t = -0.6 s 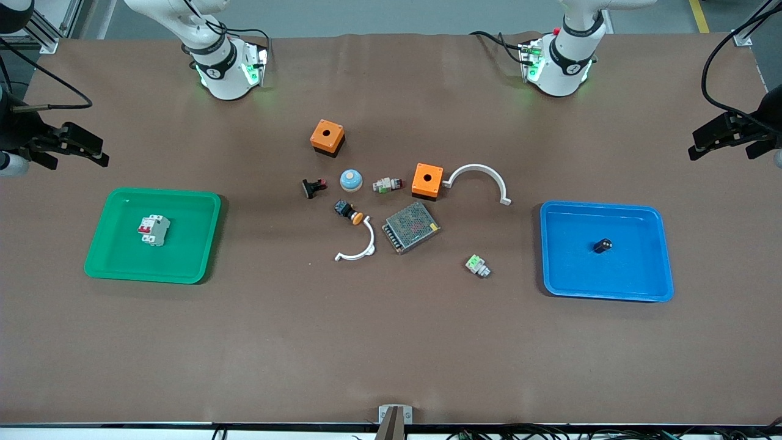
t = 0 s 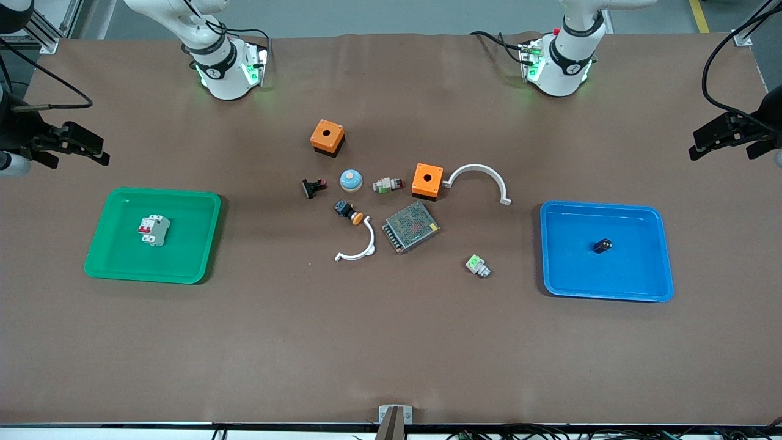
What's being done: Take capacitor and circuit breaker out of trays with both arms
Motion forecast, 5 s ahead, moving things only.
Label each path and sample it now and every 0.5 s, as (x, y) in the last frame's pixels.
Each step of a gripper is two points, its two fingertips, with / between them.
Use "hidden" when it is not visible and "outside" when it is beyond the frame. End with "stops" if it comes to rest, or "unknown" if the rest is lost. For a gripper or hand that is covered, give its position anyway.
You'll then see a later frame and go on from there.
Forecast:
white and red circuit breaker: (154, 230) (154, 230) (154, 230) (154, 230) (154, 230) (154, 230) (153, 231) (163, 235) (234, 242) (281, 241) (311, 238)
small black capacitor: (602, 246) (602, 246) (602, 246) (602, 246) (602, 246) (602, 246) (602, 246) (600, 244) (590, 236) (543, 222) (480, 206)
robot's left gripper: (693, 156)/(745, 155) (682, 172)/(729, 169) (639, 211)/(677, 208) (615, 234)/(651, 231) (602, 248)/(635, 245) (593, 246)/(625, 243) (595, 244)/(615, 243) (597, 244)/(609, 243) (593, 239)/(605, 238) (529, 217)/(541, 215) (472, 206)/(484, 203)
robot's right gripper: (60, 164)/(106, 161) (58, 163)/(104, 160) (71, 217)/(112, 219) (93, 246)/(127, 251) (131, 238)/(161, 242) (137, 232)/(166, 235) (149, 230)/(161, 232) (147, 239)/(160, 239) (227, 245)/(240, 246) (281, 241)/(294, 241) (309, 237)/(322, 238)

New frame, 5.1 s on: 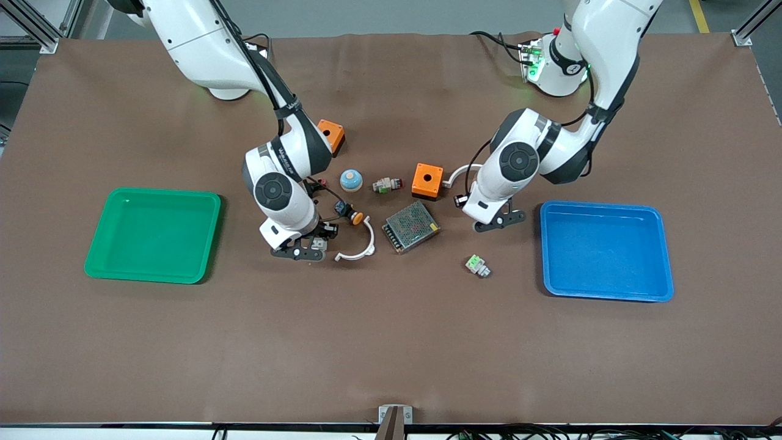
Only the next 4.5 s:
robot's left gripper: (466, 205)/(477, 202) (463, 203)/(474, 200) (464, 205)/(476, 202) (480, 215)/(514, 204) (542, 194)/(584, 186) (624, 164)/(672, 161) (677, 153)/(729, 152) (687, 152)/(740, 150) stops
robot's right gripper: (313, 236)/(326, 237) (309, 236)/(329, 238) (270, 245)/(305, 249) (164, 243)/(202, 244) (103, 220)/(144, 222) (83, 220)/(126, 223) (85, 210)/(128, 213) (70, 202)/(114, 203) (65, 193)/(109, 193) (62, 173)/(107, 173)

